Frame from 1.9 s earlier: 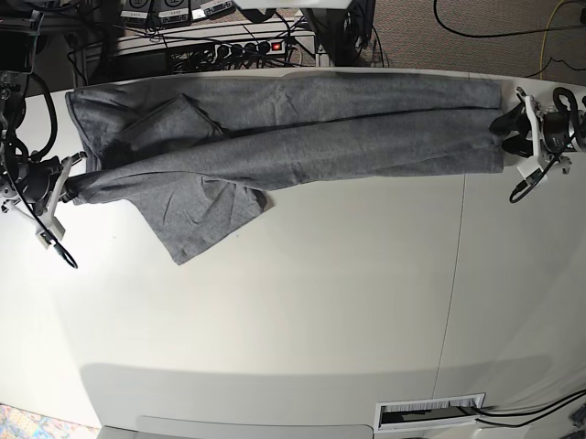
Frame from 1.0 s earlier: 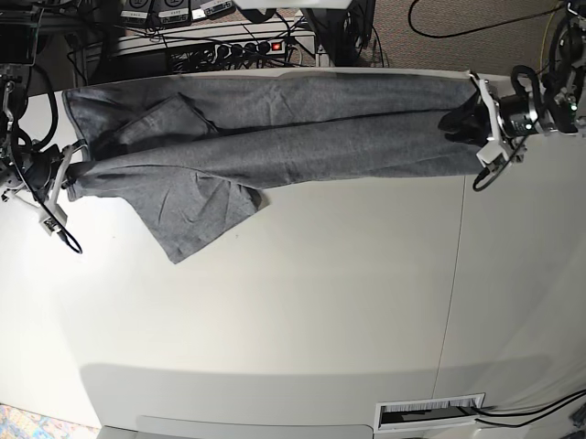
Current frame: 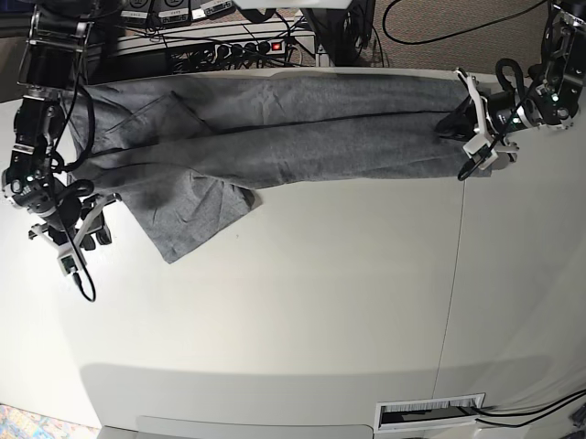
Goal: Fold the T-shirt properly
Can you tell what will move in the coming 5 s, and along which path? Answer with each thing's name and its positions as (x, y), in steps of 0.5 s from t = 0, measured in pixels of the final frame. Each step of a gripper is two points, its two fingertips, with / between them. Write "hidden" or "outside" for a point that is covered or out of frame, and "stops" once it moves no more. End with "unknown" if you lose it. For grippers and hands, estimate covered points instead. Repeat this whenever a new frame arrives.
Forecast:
robot's right gripper: (106, 232)/(93, 237) (133, 248)/(120, 253) (147, 237)/(136, 244) (144, 232)/(144, 232) (144, 225)/(143, 225) (141, 236)/(120, 249) (150, 225)/(130, 239) (155, 213)/(142, 220) (153, 212)/(152, 213) (143, 209)/(142, 210) (135, 179)/(134, 180)

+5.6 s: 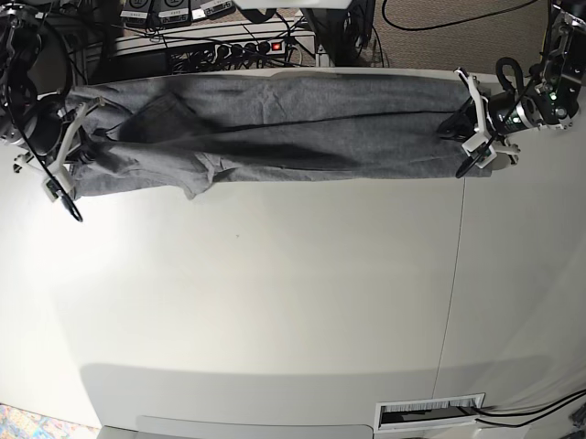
grey T-shirt: (270, 132) (270, 132) (270, 132) (270, 132) (270, 132) (270, 132) (270, 132) (269, 134) (265, 136) (245, 135) (228, 134)
robot's left gripper: (441, 139)/(440, 138) (436, 138)/(436, 137) (436, 141)/(435, 140) (468, 172)/(457, 160) (499, 160)/(485, 151) (505, 146)/(489, 138) (487, 137)/(475, 132) (475, 142)/(470, 140) (460, 162)/(458, 161) (390, 172)/(388, 170) (314, 147)/(312, 145)
robot's right gripper: (89, 146)/(88, 147) (82, 134)/(79, 135) (110, 159)/(99, 165) (183, 141)/(182, 142) (170, 157)/(169, 157) stops

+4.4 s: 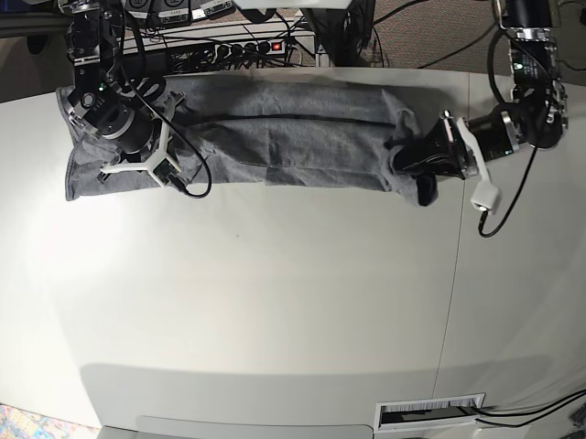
grey T-shirt: (247, 135) (229, 134) (222, 134) (218, 134) (218, 134) (218, 134) (218, 134) (218, 134) (218, 137) (217, 141) (226, 144)
robot's left gripper: (397, 173)/(396, 171) (325, 147)/(324, 145) (289, 134)/(287, 132) (296, 143)/(287, 131) (307, 151)/(301, 144) (290, 132)/(289, 131) (261, 105)/(260, 103) (299, 147)/(298, 145) (331, 149)/(330, 147) (341, 162)/(339, 160) (357, 163)/(356, 161)
robot's right gripper: (166, 157)/(166, 158) (166, 157)/(165, 158) (166, 157)/(165, 158) (163, 157)/(163, 158) (163, 158)/(162, 158) (163, 158)/(162, 159) (163, 158)/(162, 159) (158, 159)/(157, 159) (124, 164)/(123, 165) (49, 141)/(29, 147) (52, 139)/(35, 141)

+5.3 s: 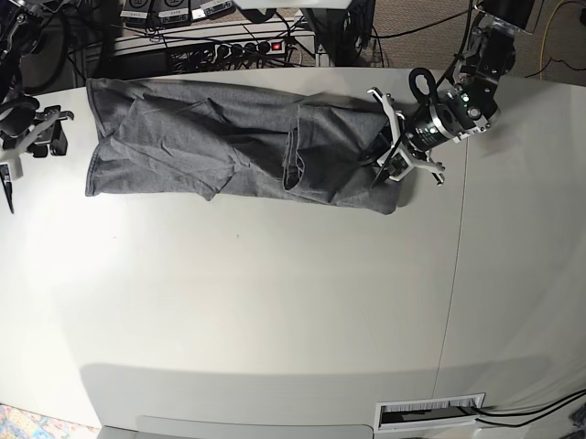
grey T-shirt: (241, 145) (241, 145) (241, 145) (241, 145) (241, 145) (245, 143) (238, 146) (223, 154) (243, 156) (272, 152) (280, 152)
robot's left gripper: (369, 165)/(368, 163) (369, 165)/(368, 163) (369, 164)/(368, 163) (369, 164)/(368, 162) (367, 163)/(366, 161) (367, 163)/(366, 161) (358, 154)/(357, 153) (309, 145)/(308, 143) (293, 137)/(292, 135) (294, 140)/(293, 139) (325, 150)/(324, 148)
robot's right gripper: (67, 142)/(50, 144) (88, 136)/(71, 140) (113, 132)/(89, 135) (117, 139)/(94, 140) (130, 144)/(111, 142) (149, 139)/(146, 139) (127, 163)/(124, 164) (131, 186)/(128, 187) (205, 187)/(202, 188) (273, 180)/(270, 182) (274, 179)/(272, 181)

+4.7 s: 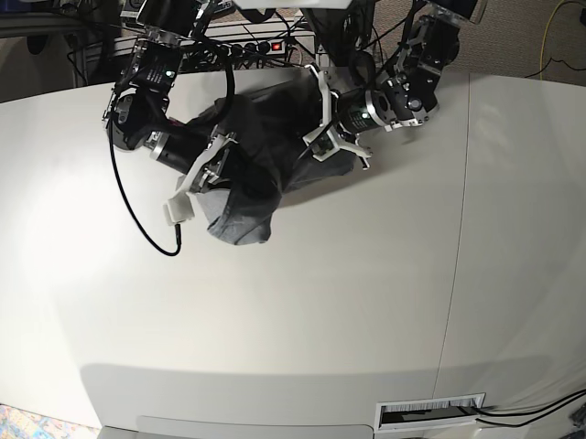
grey T-shirt: (275, 152) (284, 152) (293, 151) (301, 153) (303, 154) (304, 155) (308, 158) (324, 164) (334, 165) stops
robot's left gripper: (298, 140)/(297, 138) (336, 142)/(335, 141) (357, 124)/(356, 123) (357, 124)/(356, 123) (357, 124)/(356, 123) (357, 127)/(356, 125) (357, 128)/(356, 127) (386, 147)/(385, 145) (429, 189)/(428, 188) (359, 139)/(358, 138) (365, 121)/(364, 119)
robot's right gripper: (274, 179)/(272, 181) (274, 179)/(272, 181) (293, 182)/(291, 183) (327, 163)/(324, 165) (332, 164)/(327, 169) (336, 157)/(330, 162) (341, 153)/(330, 164) (347, 169)/(336, 180) (321, 202)/(306, 213) (263, 242)/(262, 243) (251, 236)/(249, 237)

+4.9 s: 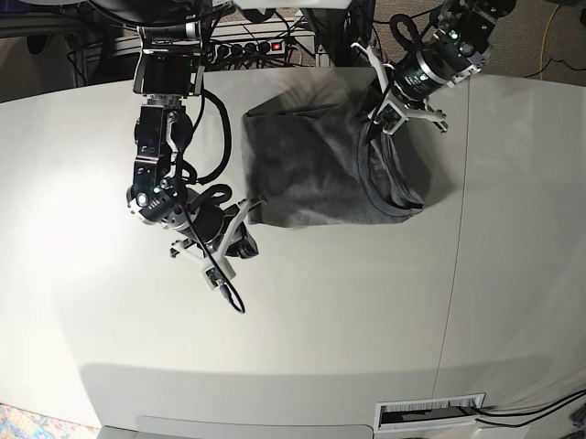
grey T-shirt: (334, 165) (333, 181) (363, 189) (372, 192) (372, 192) (381, 188) (390, 185) (389, 185) (396, 196) (403, 201) (402, 201)
robot's left gripper: (362, 123)/(361, 122) (390, 155)/(389, 154) (427, 187)/(426, 186) (458, 240)/(457, 239) (407, 199)/(406, 198) (380, 158)/(379, 157) (387, 163)/(385, 162) (390, 166)/(389, 164) (403, 173)/(402, 172) (436, 198)/(435, 197) (440, 246)/(439, 245)
robot's right gripper: (251, 241)/(250, 242) (238, 217)/(237, 218) (249, 205)/(248, 206) (259, 210)/(258, 211) (258, 214)/(257, 215) (267, 217)/(266, 218) (349, 201)/(348, 201) (362, 199)/(362, 200) (330, 185)/(330, 186) (327, 156)/(327, 156) (337, 163)/(336, 164)

